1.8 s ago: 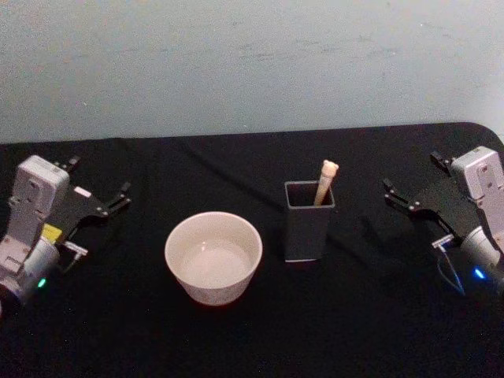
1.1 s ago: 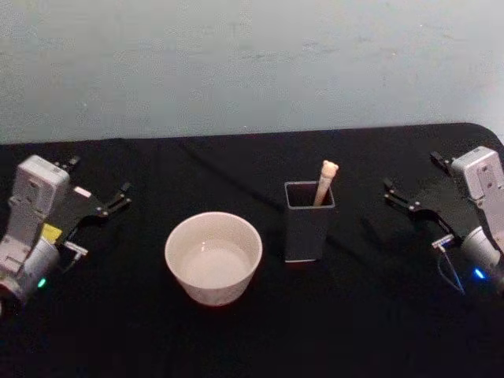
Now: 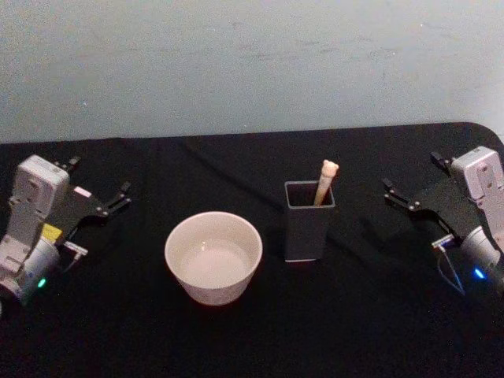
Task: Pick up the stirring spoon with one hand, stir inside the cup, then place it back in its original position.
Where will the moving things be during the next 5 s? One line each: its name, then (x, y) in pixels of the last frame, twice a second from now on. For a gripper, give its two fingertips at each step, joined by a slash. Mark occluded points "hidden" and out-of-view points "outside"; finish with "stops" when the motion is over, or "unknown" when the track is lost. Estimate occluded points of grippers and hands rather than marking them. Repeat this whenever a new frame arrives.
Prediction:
metal spoon with beige handle: (317, 206) (317, 206) (317, 206) (317, 206) (317, 206) (317, 206) (317, 206) (317, 206) (314, 205) (315, 180) (309, 157)
robot's right gripper: (389, 183)/(435, 157) (384, 181)/(428, 155) (358, 185)/(394, 161) (326, 197)/(354, 168) (308, 187)/(334, 158) (305, 189)/(332, 160) (307, 185)/(329, 162) (314, 178)/(323, 168) (315, 176)/(320, 169) (313, 154)/(319, 146) (323, 120)/(329, 111)

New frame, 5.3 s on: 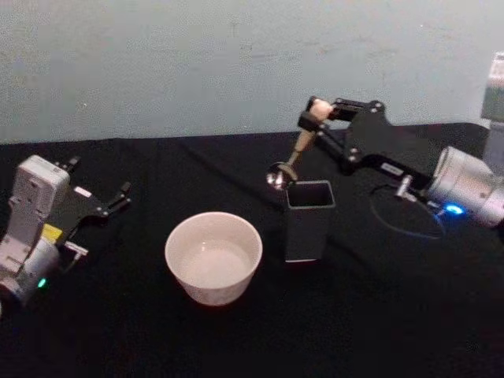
metal spoon with beige handle: (299, 146) (236, 189) (221, 216) (221, 221) (230, 222) (214, 238) (214, 236) (224, 222) (225, 240) (209, 236) (218, 231)
robot's right gripper: (304, 116)/(310, 106) (234, 163)/(238, 152) (212, 198)/(215, 186) (209, 200)/(213, 189) (229, 202)/(233, 191) (211, 228)/(214, 216) (199, 202)/(203, 191) (215, 194)/(219, 184) (219, 221)/(223, 209) (196, 218)/(200, 207) (210, 196)/(215, 185)

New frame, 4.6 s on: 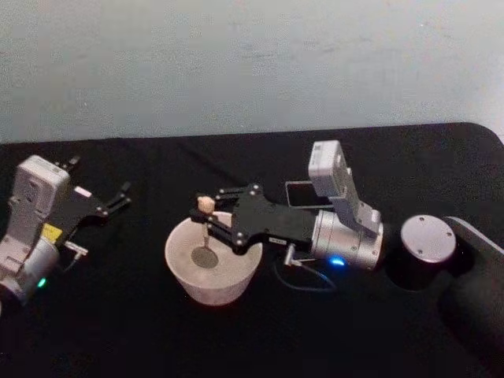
metal spoon with beige handle: (206, 233) (222, 230) (230, 233) (214, 237) (216, 215) (227, 218) (214, 238) (205, 249) (213, 224) (229, 206) (263, 154)
robot's right gripper: (195, 212)/(199, 201) (214, 195)/(218, 185) (225, 211)/(229, 200) (195, 219)/(200, 208) (206, 190)/(211, 180) (225, 192)/(230, 182) (225, 220)/(230, 209) (190, 227)/(195, 216) (204, 200)/(209, 189) (219, 180)/(224, 170) (260, 125)/(266, 114)

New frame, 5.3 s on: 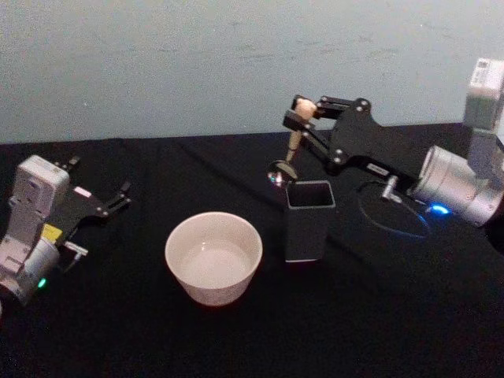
metal spoon with beige handle: (293, 144) (315, 147) (319, 157) (310, 171) (307, 187) (305, 203) (306, 208) (308, 205) (311, 203) stops
robot's right gripper: (291, 115)/(297, 104) (320, 116)/(327, 106) (316, 124)/(323, 114) (304, 140)/(311, 131) (298, 167)/(305, 160) (297, 181)/(303, 174) (296, 181)/(304, 174) (288, 186)/(309, 166) (284, 191)/(315, 162) (296, 144)/(332, 112) (355, 125)/(400, 103)

